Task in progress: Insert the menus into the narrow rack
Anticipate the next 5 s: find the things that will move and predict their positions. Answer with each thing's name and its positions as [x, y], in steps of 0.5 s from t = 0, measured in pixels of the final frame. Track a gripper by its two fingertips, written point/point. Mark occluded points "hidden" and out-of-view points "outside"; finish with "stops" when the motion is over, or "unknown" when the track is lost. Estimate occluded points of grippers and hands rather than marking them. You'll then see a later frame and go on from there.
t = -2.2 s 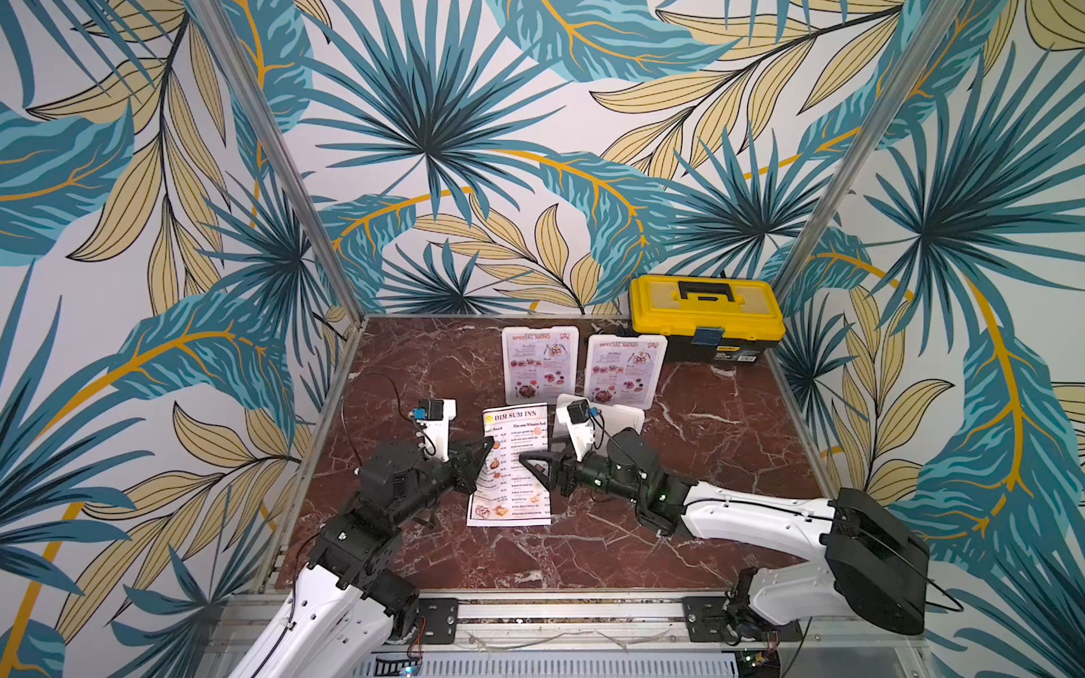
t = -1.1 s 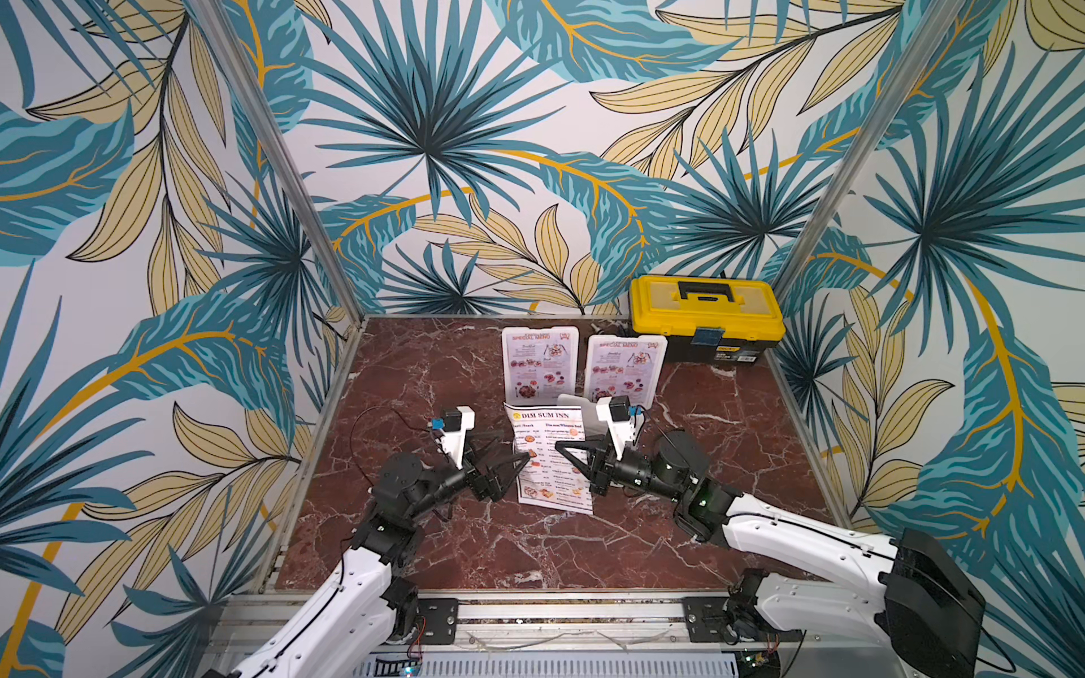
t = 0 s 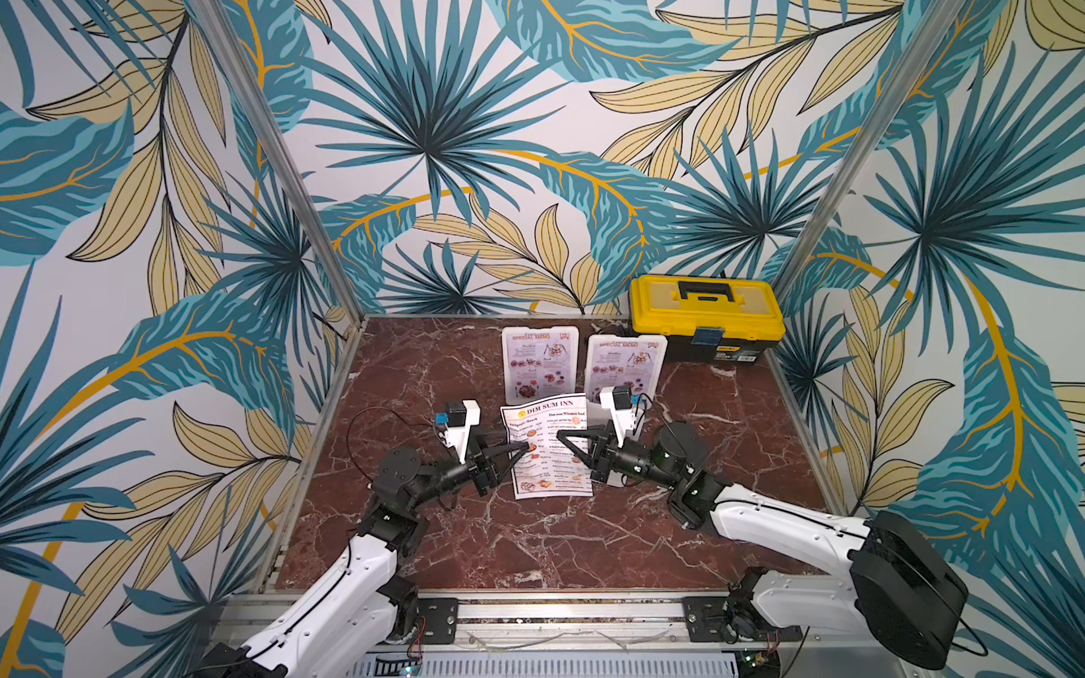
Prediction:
Dim Sum Inn menu sheet: [548, 446] [549, 444] [555, 443] [561, 443] [564, 444] [569, 439] [583, 420] [595, 405] [601, 398] [609, 385] [617, 360]
robot's left gripper: [519, 433]/[527, 445] [524, 431]/[525, 433] [526, 427]/[526, 428] [534, 423]/[535, 424] [539, 429]/[540, 430] [539, 428]/[544, 438] [550, 433]/[553, 441] [550, 433]/[553, 440] [551, 432]/[552, 433] [559, 405]/[559, 405] [567, 377]/[568, 378]
robot's right gripper: [557, 438]/[557, 438] [559, 436]/[559, 436] [568, 441]/[572, 436] [568, 445]/[572, 440] [579, 447]/[582, 442] [584, 445]/[584, 445] [598, 425]/[598, 425] [610, 413]/[610, 413] [613, 410]/[613, 410] [623, 393]/[624, 392] [633, 364]/[633, 364]

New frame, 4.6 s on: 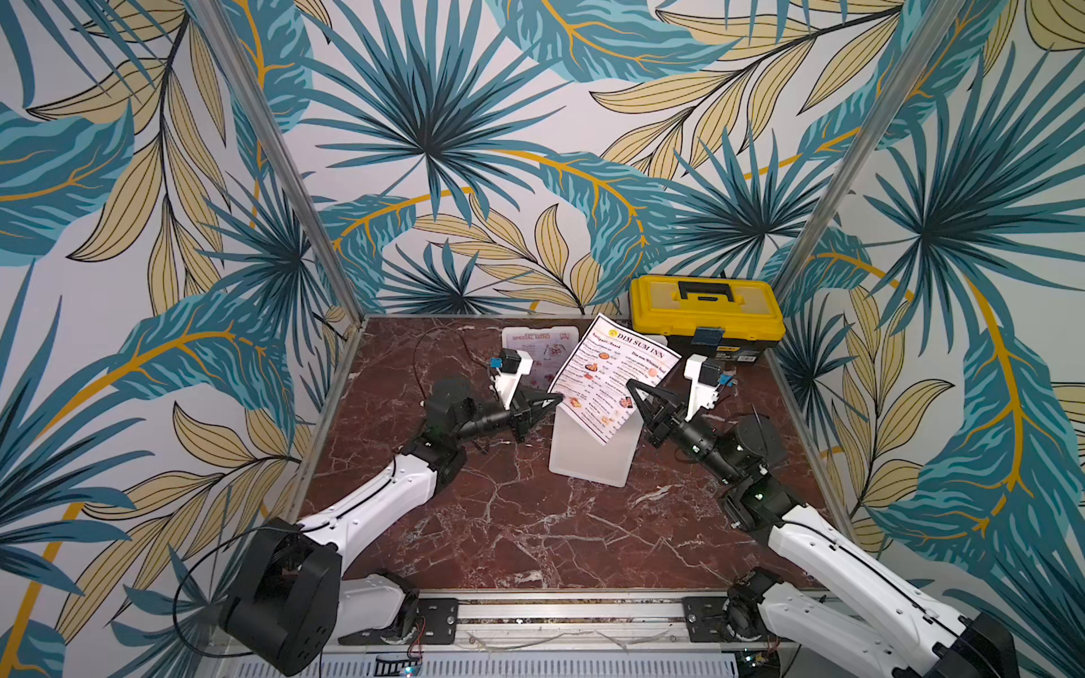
Dim Sum Inn menu sheet: [612, 378] [619, 356] [615, 342] [612, 342] [610, 345] [610, 349] [608, 349] [604, 349] stops
robot's left gripper: [561, 396]/[562, 397] [567, 375]/[568, 376] [567, 369]/[567, 370] [566, 368]/[566, 369] [564, 373]/[565, 373] [563, 377]/[563, 377] [561, 378]/[562, 378] [557, 378]/[557, 378] stops
robot's right gripper: [626, 387]/[626, 386] [632, 361]/[632, 361] [628, 348]/[628, 348] [627, 348]/[627, 348] [626, 353]/[626, 353] [625, 355]/[625, 355] [623, 357]/[623, 357] [618, 360]/[622, 356] [614, 364]/[615, 363] stops

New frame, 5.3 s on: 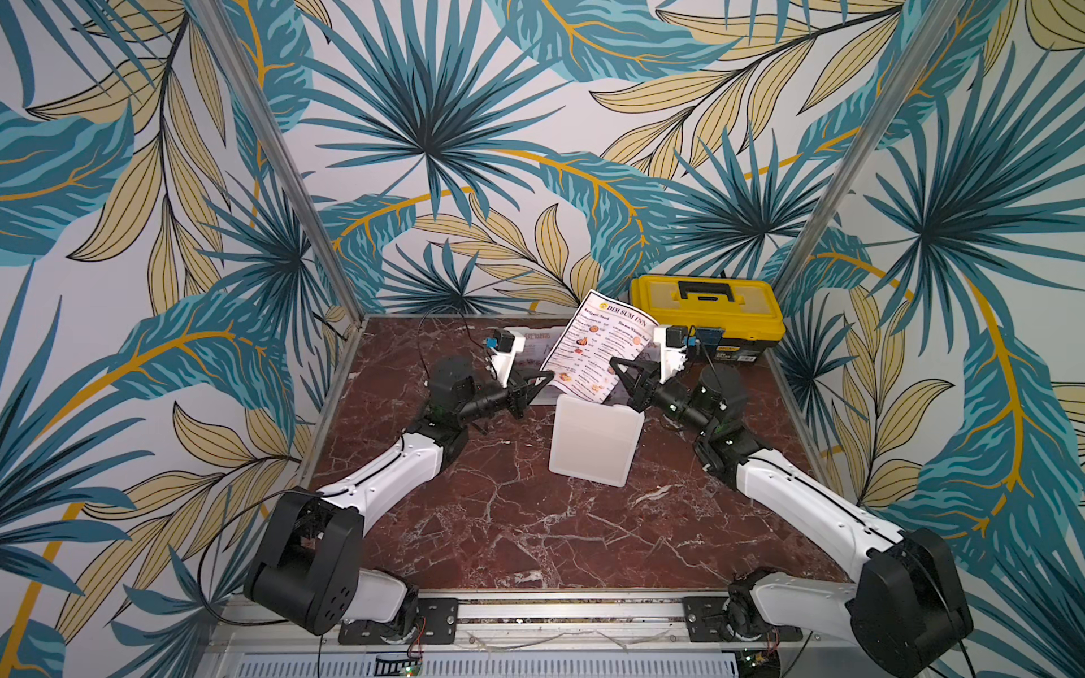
Dim Sum Inn menu sheet: [597, 346] [597, 346] [595, 346] [584, 344] [582, 343] [584, 345] [592, 352] [605, 358] [616, 361] [617, 368] [619, 371]
robot's left gripper: [552, 374]/[552, 374] [552, 375]/[553, 375] [551, 376]/[552, 376] [544, 380]/[544, 380] [542, 380]/[543, 380] [539, 377]/[546, 383] [525, 379]/[549, 397] [521, 390]/[546, 408] [523, 395]/[548, 413] [532, 405]/[557, 423] [532, 411]/[556, 426]
robot's right gripper: [609, 364]/[609, 364] [609, 362]/[609, 362] [608, 363]/[608, 363] [600, 364]/[600, 364] [593, 368]/[599, 364] [593, 373]/[593, 373] [604, 381]/[605, 381] [616, 388]/[616, 387] [628, 390]/[628, 390] stops

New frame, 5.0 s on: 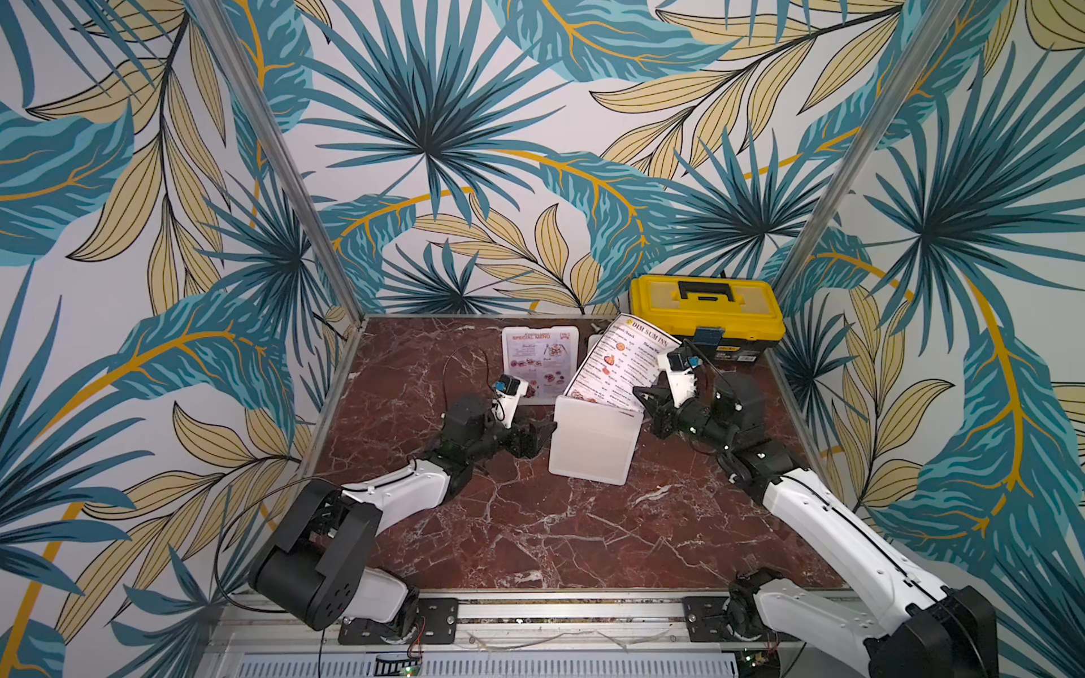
Dim Sum Inn menu sheet: [619, 371] [617, 371] [616, 364] [613, 367] [609, 372] [609, 372] [607, 373] [606, 388] [604, 393] stops
robot's left gripper: [532, 411]/[556, 426] [529, 409]/[554, 424] [529, 408]/[554, 423] [528, 405]/[554, 420] [529, 403]/[554, 419] [528, 402]/[553, 418] [527, 403]/[552, 420] [526, 402]/[551, 420] [511, 404]/[538, 424] stops
robot's right gripper: [631, 392]/[632, 392] [628, 390]/[628, 390] [632, 382]/[632, 382] [626, 387]/[627, 386] [626, 391]/[626, 391] [611, 390]/[627, 375] [618, 371]/[619, 371] [616, 386]/[616, 386] stops

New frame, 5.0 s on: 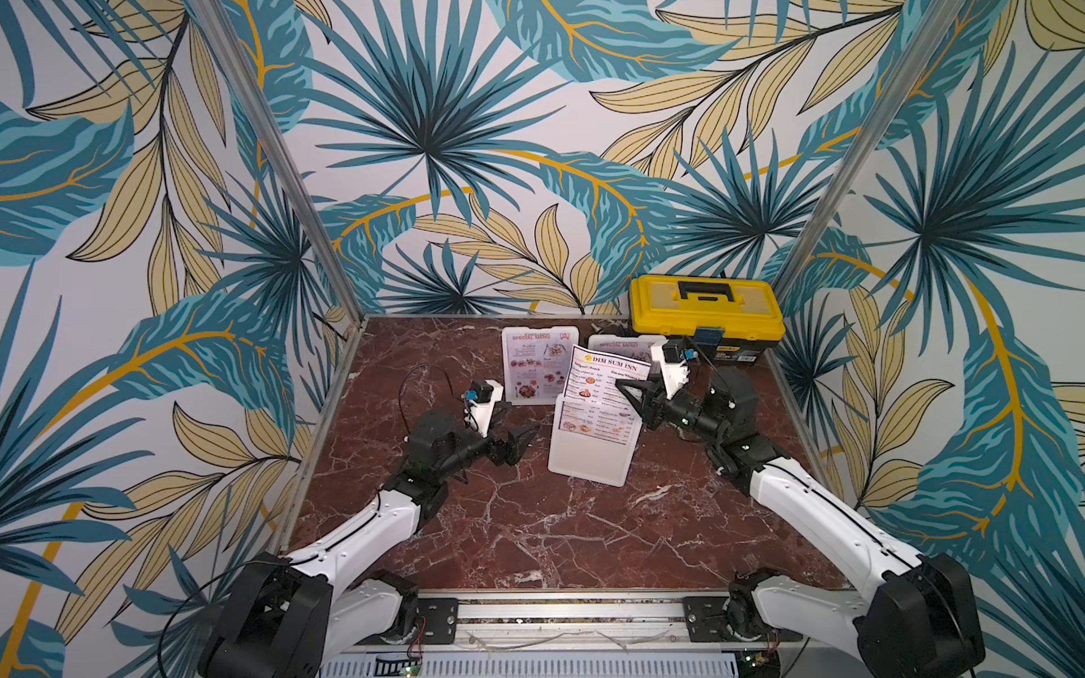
Dim Sum Inn menu sheet: [604, 397] [601, 398] [600, 403] [600, 406] [599, 411] stops
robot's left gripper: [512, 405]/[539, 426] [512, 405]/[539, 426] [511, 408]/[538, 428] [510, 407]/[537, 427] [510, 407]/[537, 428] [510, 407]/[537, 428] [510, 408]/[537, 428] [510, 408]/[537, 429] [537, 371]/[558, 393] [566, 378]/[576, 395] [572, 384]/[578, 397]

